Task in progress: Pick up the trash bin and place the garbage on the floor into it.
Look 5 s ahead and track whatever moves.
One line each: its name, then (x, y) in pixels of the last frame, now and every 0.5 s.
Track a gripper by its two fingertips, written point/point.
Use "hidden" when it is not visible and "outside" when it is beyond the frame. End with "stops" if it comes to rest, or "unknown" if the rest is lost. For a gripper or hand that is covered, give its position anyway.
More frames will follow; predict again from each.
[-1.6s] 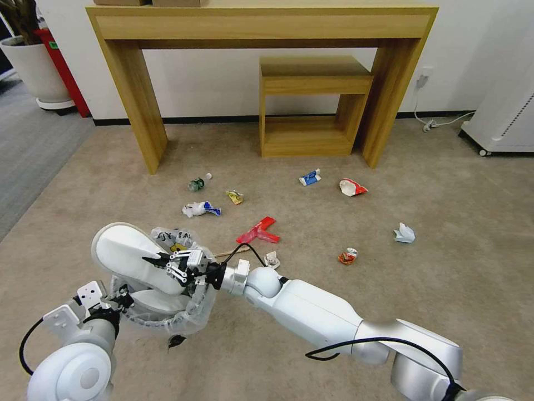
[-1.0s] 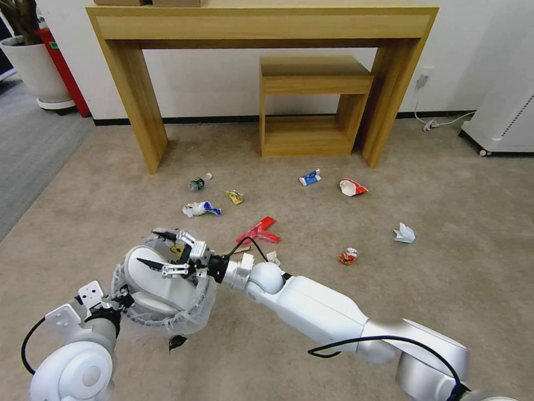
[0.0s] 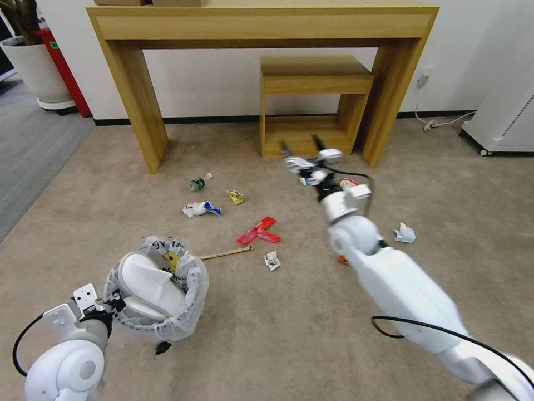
trash bin with plastic liner: (157, 290) (157, 294) (156, 297) (152, 297) (150, 296) (148, 295) (145, 294) stops
white slipper: (153, 285) (153, 289) (153, 292) (149, 292) (145, 291) (143, 290) (140, 289) stops
crumpled white printed paper: (272, 261) (272, 261) (274, 261) (282, 261) (290, 260) (298, 260) (305, 260) (304, 260) (306, 276) (308, 295) (309, 300)
long red plastic wrapper: (259, 231) (259, 231) (260, 231) (268, 231) (275, 231) (283, 231) (289, 231) (288, 232) (289, 245) (291, 260) (291, 263)
wooden stick: (224, 254) (224, 254) (225, 254) (233, 253) (241, 253) (248, 253) (254, 253) (255, 254) (253, 268) (252, 286) (253, 291)
robot's left gripper: (118, 292)/(118, 292) (116, 294)/(116, 294) (117, 296)/(117, 296) (112, 296)/(112, 296) (109, 296)/(109, 296) (106, 295)/(107, 295) (105, 294)/(105, 294) (103, 294)/(103, 294) stops
robot's right gripper: (322, 135)/(290, 139) (389, 173)/(353, 175) (405, 196)/(368, 195) (404, 200)/(368, 199) (398, 201)/(363, 202) (393, 201)/(360, 202) (394, 202)/(361, 202) (397, 202)/(363, 203) (397, 203)/(362, 204) (393, 204)/(359, 205) (389, 206)/(354, 207)

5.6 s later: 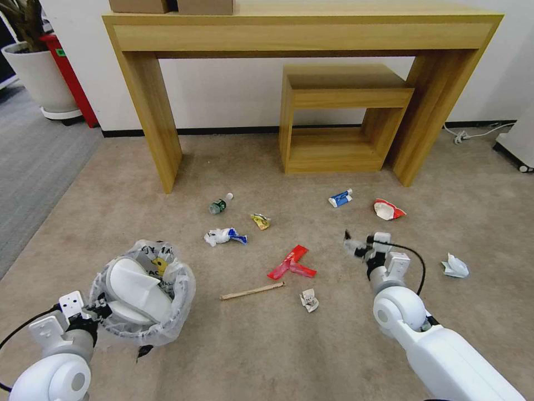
trash bin with plastic liner: (144, 294) (142, 291) (143, 292) (143, 292) (143, 292) (146, 291) (149, 290) (153, 288) (158, 285) stops
white slipper: (139, 289) (138, 287) (139, 288) (139, 288) (139, 288) (142, 287) (146, 286) (150, 285) (155, 282) (153, 278) (153, 277)
crumpled white printed paper: (310, 300) (310, 300) (310, 300) (310, 300) (310, 300) (303, 275) (296, 250) (277, 232) (203, 246) (163, 264) (164, 278)
robot's left gripper: (103, 295)/(103, 295) (102, 295)/(102, 295) (103, 297)/(103, 297) (103, 297)/(103, 297) (103, 297)/(104, 297) (106, 297)/(106, 297) (108, 296)/(108, 295) (114, 293)/(114, 293) (121, 290)/(121, 290) (119, 286)/(119, 286) (119, 286)/(119, 286)
robot's right gripper: (380, 233)/(347, 229) (359, 296)/(328, 293) (332, 299)/(304, 299) (320, 297)/(294, 299) (317, 297)/(302, 298) (317, 302)/(309, 303) (316, 295)/(316, 295) (277, 216)/(277, 216) (191, 236)/(191, 236) (157, 263)/(157, 263) (162, 274)/(161, 275)

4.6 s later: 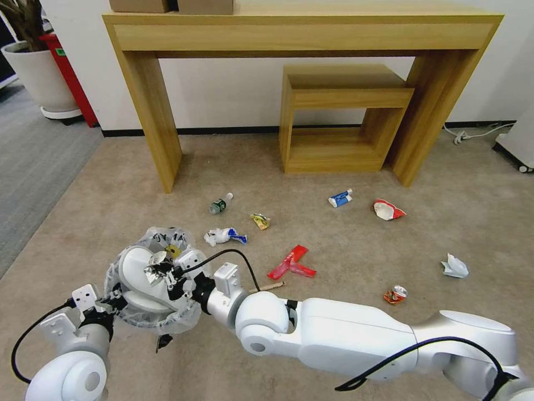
trash bin with plastic liner: (158, 282) (158, 282) (158, 283) (157, 289) (158, 292) (159, 291) (162, 290) (163, 290) (162, 291) (165, 291) (167, 288)
white slipper: (153, 277) (153, 277) (154, 278) (154, 283) (152, 286) (154, 285) (157, 284) (158, 285) (157, 286) (160, 287) (162, 283)
crumpled white printed paper: (157, 268) (166, 281) (171, 294) (175, 305) (176, 308) (177, 306) (179, 306) (181, 307) (180, 308) (184, 308) (186, 305)
robot's left gripper: (119, 286)/(119, 286) (119, 286)/(119, 286) (119, 285)/(120, 285) (121, 290)/(121, 290) (119, 294)/(119, 294) (121, 291)/(121, 291) (124, 290)/(124, 290) (126, 291)/(126, 291) (123, 293)/(123, 293) (127, 293)/(127, 293) (128, 291)/(128, 291)
robot's right gripper: (154, 264)/(154, 264) (164, 278)/(164, 278) (169, 282)/(163, 286) (179, 272)/(153, 289) (208, 233)/(171, 247) (288, 232)/(257, 234) (317, 240)/(287, 240) (316, 256)/(287, 253) (305, 266)/(279, 263) (297, 267)/(271, 265) (291, 269)/(267, 268)

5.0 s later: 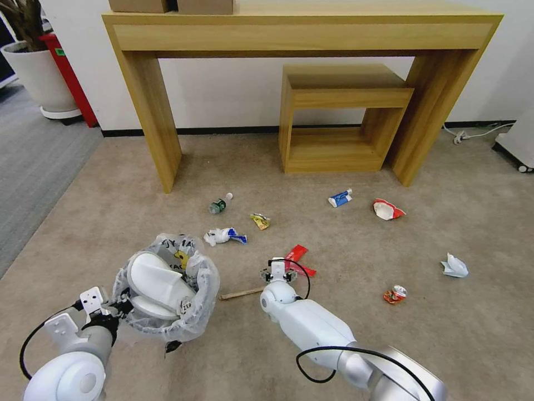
long red plastic wrapper: (291, 263) (292, 262) (292, 261) (281, 254) (288, 231) (243, 228) (189, 256) (178, 281) (177, 290) (175, 291) (181, 290)
robot's right gripper: (291, 269)/(267, 268) (288, 269)/(268, 270) (280, 270)/(274, 270) (282, 270)/(282, 270) (282, 238)/(282, 238) (240, 223)/(240, 223) (188, 268)/(187, 269) (177, 303)/(177, 304) (176, 303)/(175, 303) (178, 298)/(173, 302) (192, 294)/(165, 311)

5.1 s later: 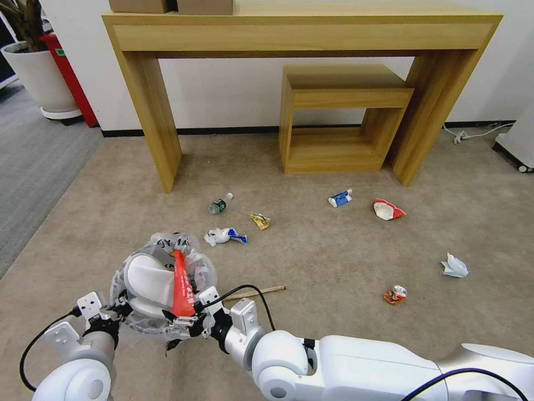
long red plastic wrapper: (183, 289) (183, 292) (184, 293) (183, 295) (179, 295) (177, 294) (181, 295) (183, 296) (183, 298) (183, 300) (184, 303)
robot's right gripper: (194, 292)/(164, 311) (192, 291)/(155, 317) (193, 285)/(156, 310) (193, 255)/(156, 277) (241, 199)/(208, 214) (297, 191)/(264, 200) (316, 240)/(286, 240) (305, 251)/(281, 269) (294, 257)/(273, 278) (288, 276)/(259, 278) (283, 289)/(257, 280)

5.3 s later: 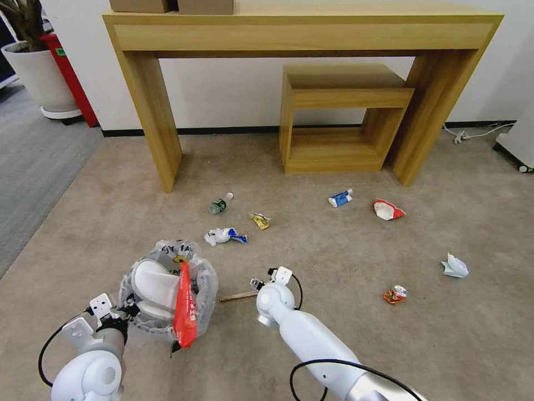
white slipper: (163, 287) (163, 291) (165, 290) (166, 290) (169, 290) (172, 290) (171, 290) (173, 292) (174, 290) stops
long red plastic wrapper: (185, 307) (186, 312) (188, 312) (190, 313) (192, 314) stops
wooden stick: (253, 293) (253, 293) (253, 293) (253, 294) (252, 301) (252, 312) (259, 317) (263, 292) (249, 227) (227, 238) (216, 239)
robot's left gripper: (133, 296)/(133, 296) (132, 300)/(133, 300) (134, 300)/(134, 300) (135, 301)/(136, 301) (139, 300)/(139, 300) (143, 299)/(143, 299) (140, 298)/(140, 298) (142, 301)/(142, 300) (143, 299)/(143, 299) stops
robot's right gripper: (281, 294)/(256, 281) (281, 294)/(258, 281) (283, 293)/(263, 282) (282, 294)/(268, 287) (279, 292)/(269, 288) (274, 293)/(273, 293) (273, 284)/(273, 284) (275, 263)/(275, 263) (257, 194)/(257, 194) (229, 201)/(229, 201) (216, 203)/(216, 204)

